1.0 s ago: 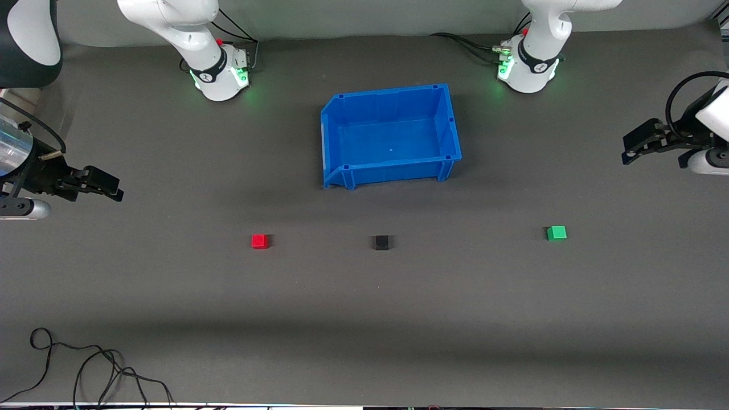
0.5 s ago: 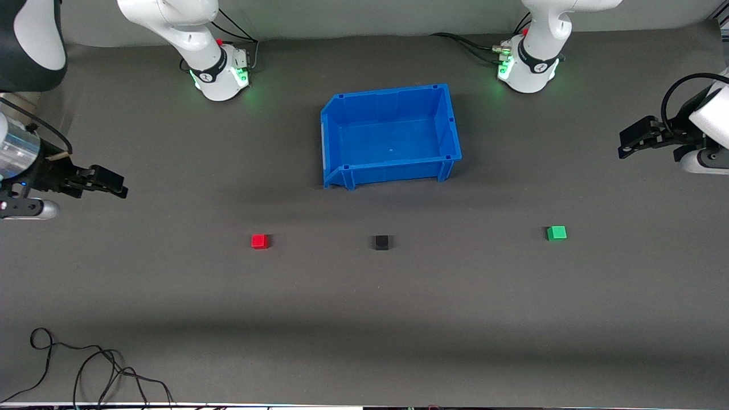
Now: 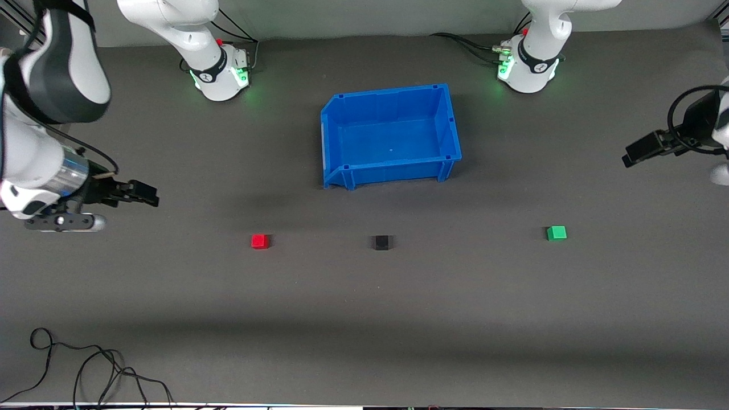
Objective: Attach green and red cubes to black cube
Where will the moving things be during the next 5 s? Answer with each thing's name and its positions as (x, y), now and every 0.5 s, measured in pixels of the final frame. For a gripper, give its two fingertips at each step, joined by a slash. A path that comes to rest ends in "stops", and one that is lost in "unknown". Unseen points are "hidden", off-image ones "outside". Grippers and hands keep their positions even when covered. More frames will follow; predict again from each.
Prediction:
red cube: (260, 241) (260, 241) (260, 241) (260, 241) (260, 241) (260, 241) (260, 241) (260, 241) (260, 241) (259, 245) (285, 248)
green cube: (557, 232) (557, 232) (557, 232) (557, 232) (557, 232) (557, 232) (557, 232) (557, 232) (558, 238) (536, 246) (472, 246)
robot's left gripper: (627, 163)/(672, 152) (647, 188)/(660, 152) (634, 200)/(634, 161) (603, 216)/(598, 182) (583, 233)/(576, 202) (572, 242)/(564, 213) (567, 244)/(558, 216) (562, 241)/(556, 222) (563, 245)/(560, 233) (549, 256)/(546, 243) (470, 254)/(470, 241)
robot's right gripper: (120, 204)/(157, 203) (150, 216)/(185, 214) (176, 227)/(210, 223) (183, 233)/(213, 233) (202, 236)/(229, 240) (226, 223)/(241, 246) (252, 223)/(257, 248) (249, 225)/(253, 254) (255, 223)/(256, 251) (257, 237)/(257, 251) (277, 245)/(278, 257)

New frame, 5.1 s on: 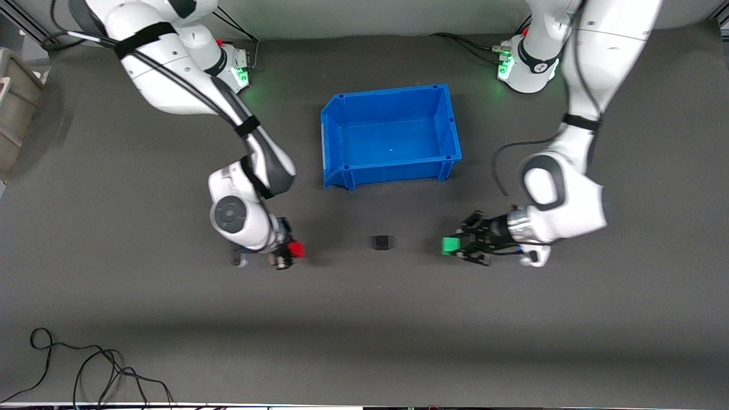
red cube: (295, 248) (342, 250) (357, 249) (369, 245) stops
green cube: (451, 245) (412, 240) (400, 243) (396, 244) stops
robot's left gripper: (449, 253)/(448, 240) (411, 247)/(410, 236) (400, 253)/(399, 241) (395, 252)/(394, 240) (394, 256)/(393, 235) (425, 273)/(424, 242) (515, 255)/(524, 223) (580, 228)/(601, 198) (617, 204)/(654, 190) (626, 180)/(674, 178) (623, 163)/(674, 166)
robot's right gripper: (295, 244)/(296, 256) (340, 247)/(341, 259) (355, 246)/(355, 258) (368, 239)/(368, 251) (368, 237)/(368, 254) (361, 229)/(362, 259) (279, 218)/(286, 249) (196, 203)/(216, 227) (127, 194)/(158, 206) (90, 186)/(128, 189) (78, 180)/(119, 180)

